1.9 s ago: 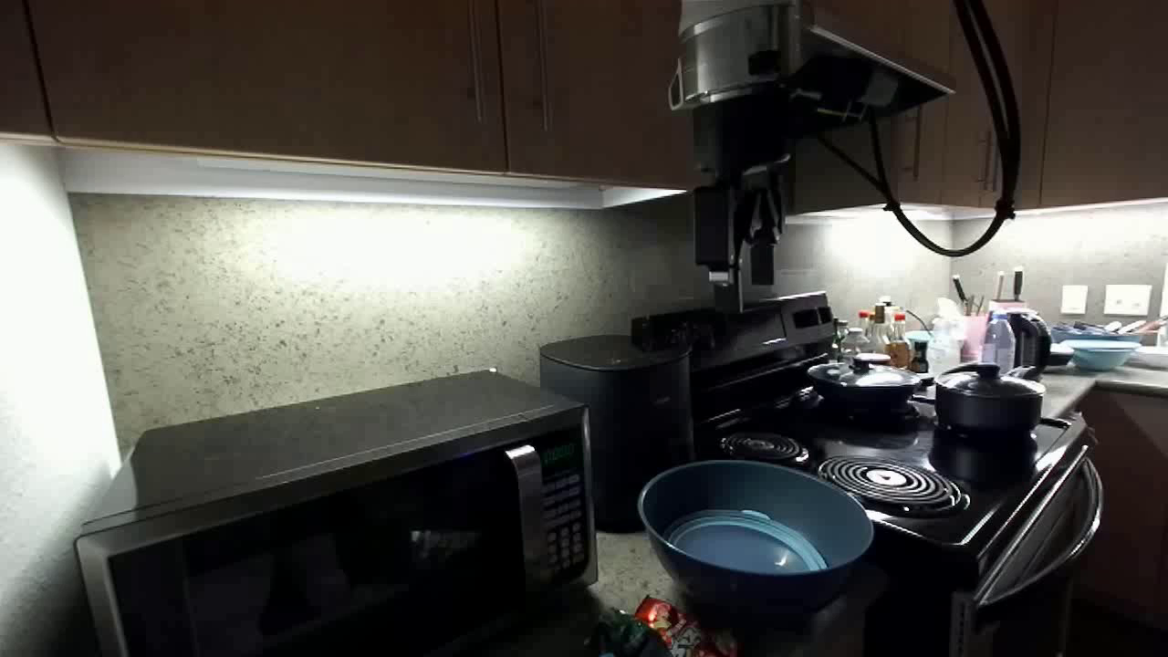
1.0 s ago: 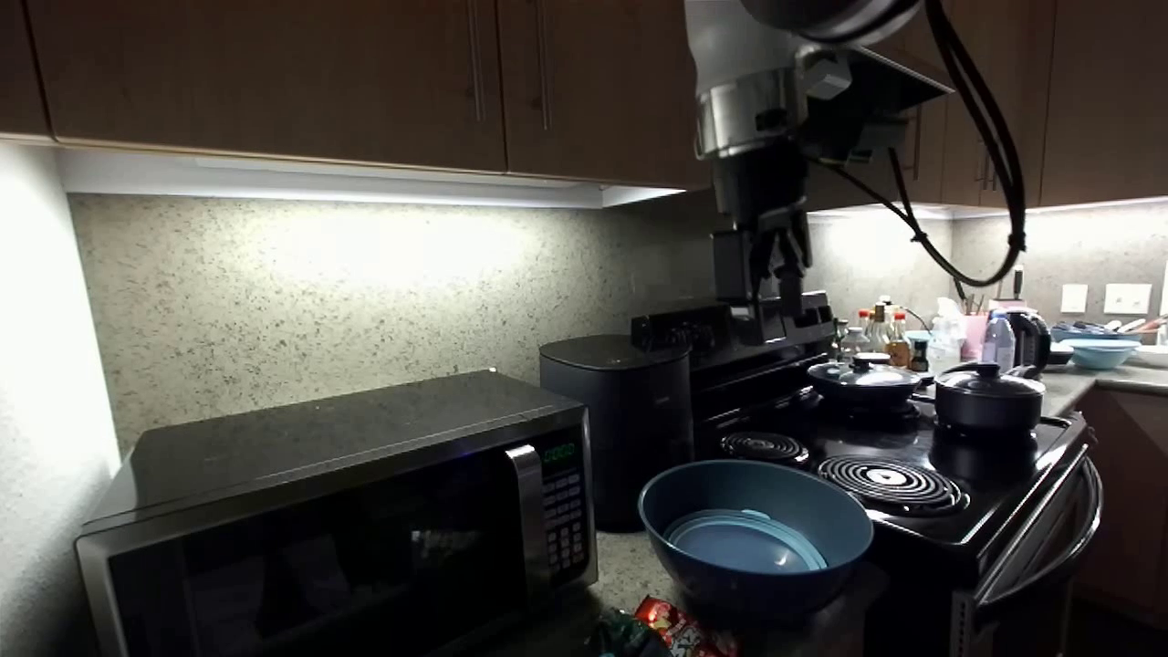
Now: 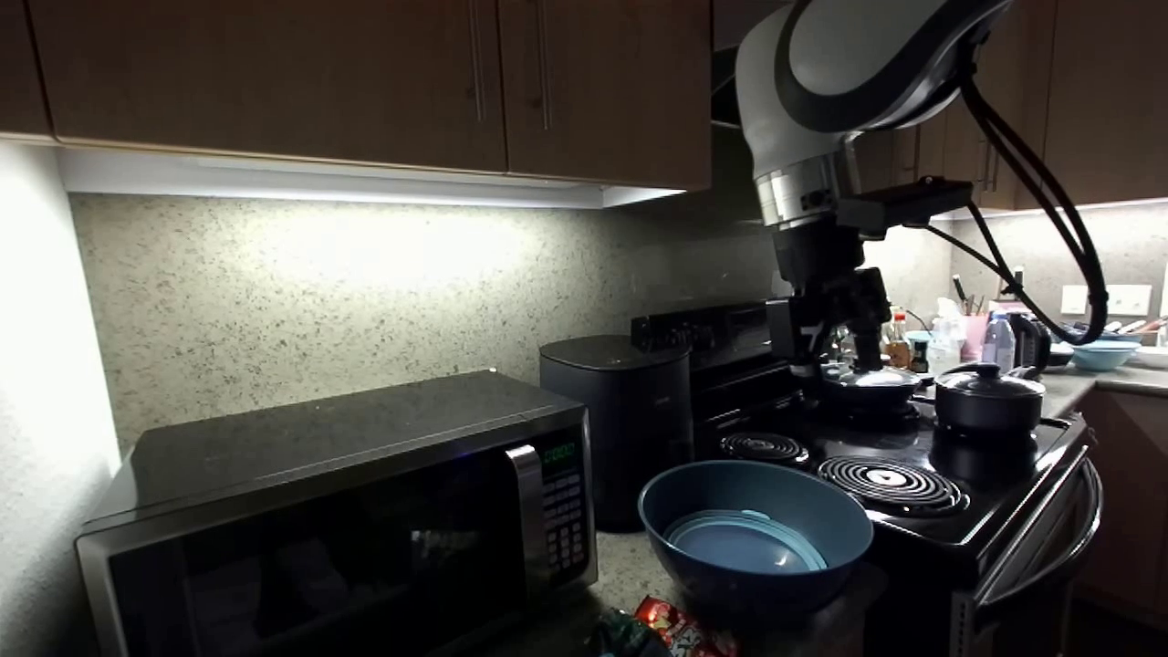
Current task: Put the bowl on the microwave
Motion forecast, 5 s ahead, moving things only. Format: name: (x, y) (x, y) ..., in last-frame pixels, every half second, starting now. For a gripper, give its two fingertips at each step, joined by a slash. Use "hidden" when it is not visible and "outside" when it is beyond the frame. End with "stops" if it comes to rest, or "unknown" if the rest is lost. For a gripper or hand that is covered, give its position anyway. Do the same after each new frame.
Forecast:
large blue bowl: (754, 538) (754, 538) (754, 538) (754, 538) (754, 538) (755, 538) (757, 537) (760, 533) (726, 535) (722, 498) (718, 461)
gripper: (871, 368)/(818, 395) (891, 427)/(843, 454) (901, 458)/(852, 483) (897, 458)/(847, 483) (867, 470)/(814, 489) (837, 476)/(785, 494) (847, 497)/(807, 511) (834, 507)/(818, 511) (810, 492)/(801, 493) (807, 471)/(803, 471) (823, 434)/(818, 433)

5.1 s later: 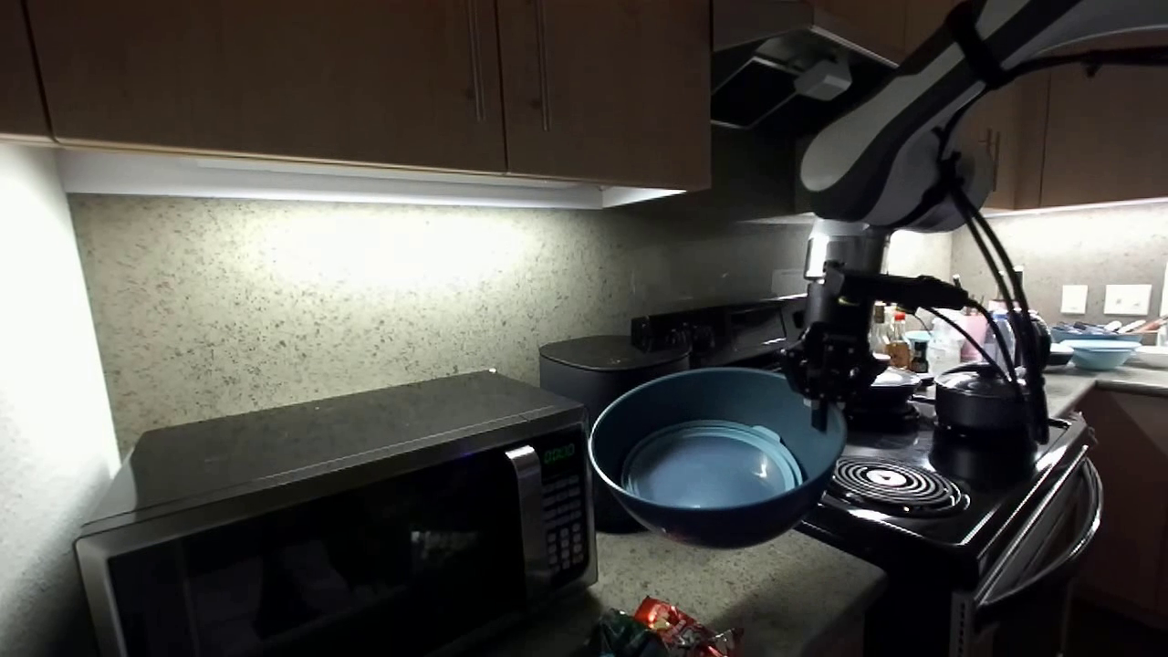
large blue bowl: (717, 456) (710, 401) (683, 360) (660, 352) (617, 296) (568, 306) (520, 316) (475, 326) (477, 336) (472, 348) (439, 361)
gripper: (825, 429)/(820, 429) (820, 381)/(815, 380) (792, 360)/(787, 359) (770, 350)/(766, 348) (729, 312)/(725, 309) (712, 324)/(708, 322) (621, 316)/(617, 314) (600, 338)/(596, 336) (606, 353)/(602, 351) (580, 347)/(576, 345) (548, 324)/(519, 308)

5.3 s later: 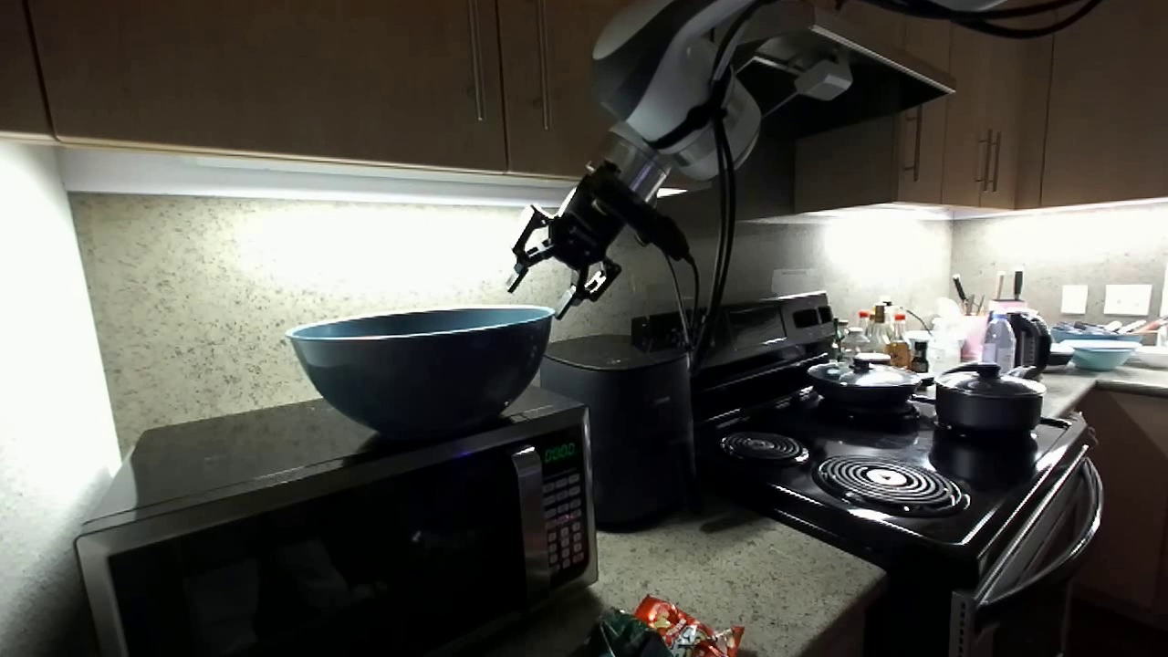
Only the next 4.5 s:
large blue bowl: (422, 369) (422, 369) (422, 369) (422, 369) (422, 369) (411, 369) (382, 369) (356, 369) (324, 370) (321, 370)
gripper: (554, 315)/(512, 290) (609, 293)/(557, 262) (685, 322)/(632, 290) (669, 346)/(615, 315) (665, 344)/(611, 313) (598, 354)/(542, 325) (570, 366)/(513, 339) (545, 358)/(490, 337) (509, 359)/(453, 344) (531, 341)/(472, 324)

